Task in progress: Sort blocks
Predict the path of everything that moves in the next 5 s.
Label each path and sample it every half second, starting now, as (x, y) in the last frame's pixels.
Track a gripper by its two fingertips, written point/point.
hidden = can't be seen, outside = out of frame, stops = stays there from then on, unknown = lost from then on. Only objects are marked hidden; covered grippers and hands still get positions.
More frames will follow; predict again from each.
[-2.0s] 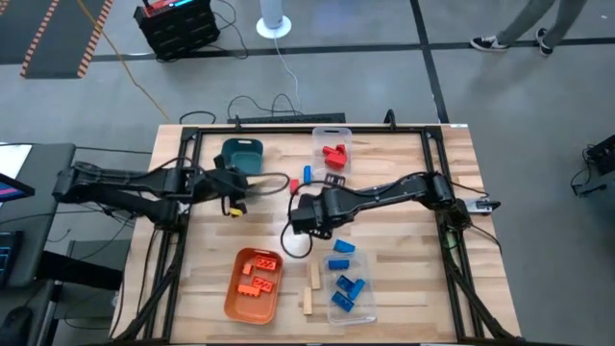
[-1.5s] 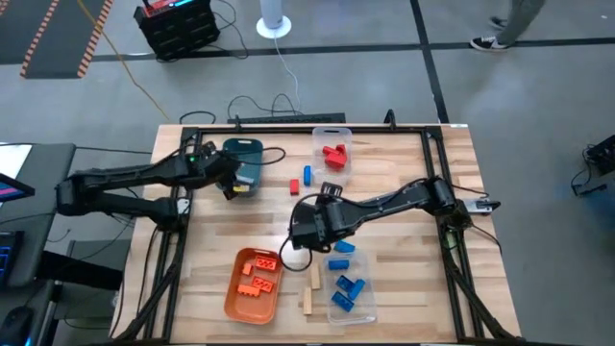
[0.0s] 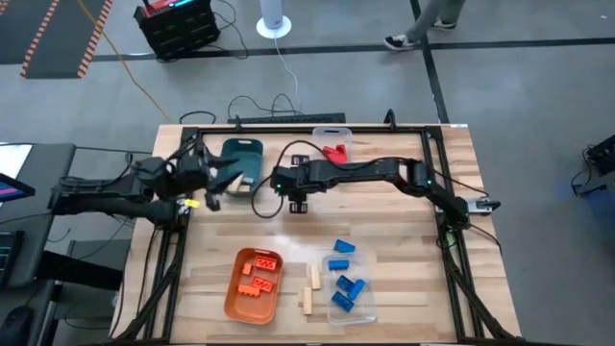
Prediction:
robot's left gripper: (240, 160)/(243, 171) (239, 168)/(242, 180) (239, 168)/(241, 180) (240, 169)/(242, 180) (240, 169)/(242, 180) (240, 169)/(242, 181) (240, 170)/(242, 182) (232, 168)/(234, 180) stops
robot's right gripper: (292, 191)/(292, 178) (289, 189)/(295, 178) (287, 197)/(294, 187) (293, 202)/(298, 191) (303, 222)/(300, 213) (301, 221)/(302, 211) (309, 223)/(314, 208) (302, 222)/(310, 209) (301, 225)/(309, 212) (297, 227)/(305, 214) (296, 223)/(303, 210)

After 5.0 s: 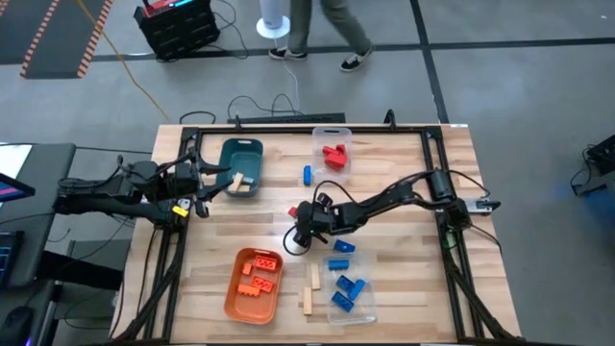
red block: (295, 212) (296, 210) (309, 197) (326, 173) (328, 152) (329, 153) (329, 152) hidden (329, 152) stops
robot's right gripper: (296, 223)/(303, 210) (297, 217)/(299, 213) (303, 213)/(305, 208) (338, 174)/(342, 170) (337, 155)/(341, 152) (336, 163)/(341, 159) (333, 166)/(341, 158) (309, 168)/(316, 157) (295, 188)/(297, 176) (305, 174)/(305, 162) (308, 179)/(305, 168)

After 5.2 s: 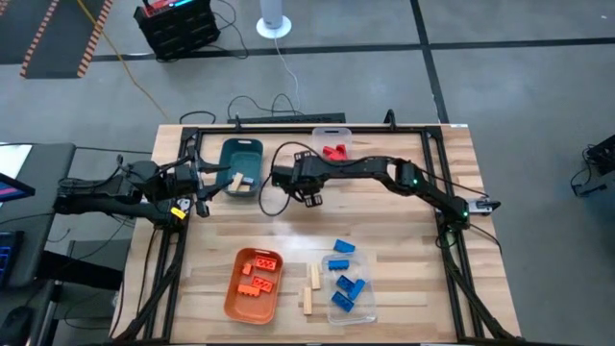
robot's left gripper: (232, 168)/(234, 180) (232, 168)/(234, 180) (232, 168)/(234, 180) (234, 175)/(234, 187) (235, 182)/(235, 194) (227, 184)/(227, 196) (220, 181)/(220, 193) (220, 181)/(220, 193) (222, 177)/(222, 189) stops
robot's right gripper: (309, 186)/(307, 175) (305, 210)/(303, 201) (309, 207)/(313, 199) (313, 213)/(317, 201) (310, 207)/(318, 194) (308, 205)/(316, 192) (299, 180)/(308, 164) (308, 192)/(318, 179) (312, 212)/(324, 203) (307, 207)/(319, 198) (308, 208)/(319, 200)

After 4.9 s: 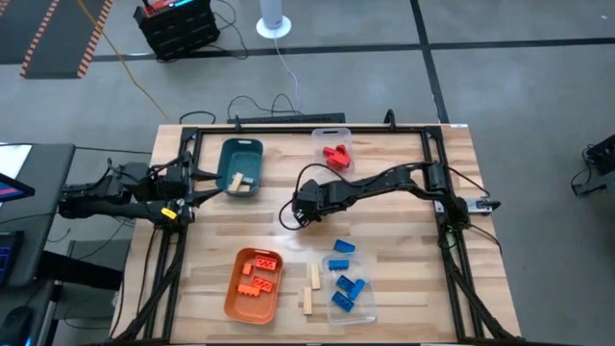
robot's right gripper: (308, 208)/(319, 200) (315, 207)/(318, 204) (326, 248)/(327, 244) (342, 279)/(344, 275) (341, 281)/(348, 268) (334, 239)/(340, 227) (331, 245)/(332, 234) (339, 241)/(340, 232) (349, 246)/(348, 238) (345, 249)/(343, 242) (343, 254)/(341, 247)

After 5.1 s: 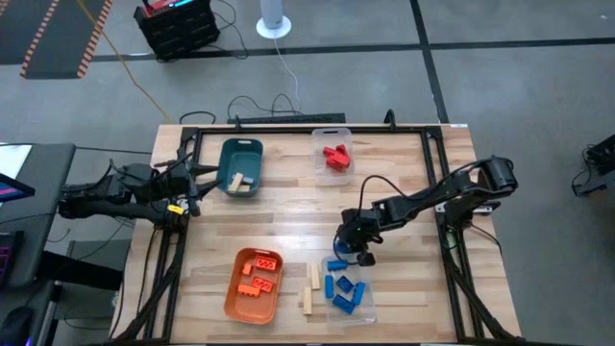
sloped blue block: (344, 246) hidden (361, 230) hidden hidden hidden hidden (351, 235) (344, 247) (333, 269) (333, 270)
robot's left gripper: (221, 168)/(224, 179) (221, 168)/(224, 179) (221, 168)/(224, 178) (221, 168)/(224, 179) (221, 168)/(224, 179) (221, 168)/(224, 179) (221, 168)/(224, 179) (221, 169)/(224, 179) (221, 169)/(224, 179) (245, 185)/(247, 196) (255, 201)/(256, 212)
robot's right gripper: (344, 252)/(343, 246) (358, 234)/(358, 229) (361, 231)/(362, 225) (369, 239)/(374, 226) (363, 238)/(369, 223) (364, 235)/(370, 220) (368, 231)/(371, 224) (367, 229)/(369, 225) (342, 270)/(342, 264) (341, 280)/(342, 274) (342, 281)/(343, 275)

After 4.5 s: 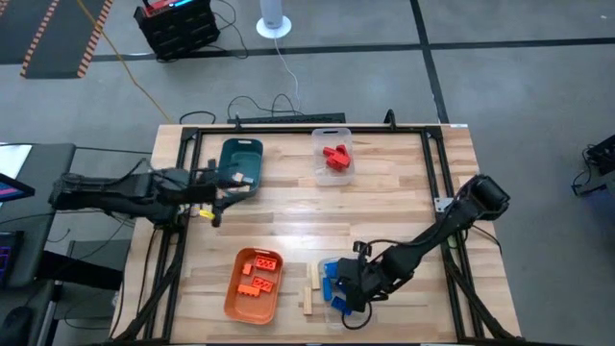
sloped blue block: (333, 269) (333, 270) (336, 271) (347, 273) stops
robot's left gripper: (245, 185)/(247, 196) (255, 201)/(256, 212) (259, 210)/(258, 221) (268, 220)/(266, 231) (291, 234)/(288, 245) (308, 262)/(305, 272) (310, 281)/(307, 291) (314, 282)/(311, 293) (316, 279)/(314, 289) (313, 256)/(312, 266) (305, 228)/(304, 238)
robot's right gripper: (341, 280)/(342, 274) (342, 281)/(343, 275) (342, 283)/(344, 271) (349, 251)/(353, 237) (356, 204)/(363, 195) (358, 196)/(366, 188) stops

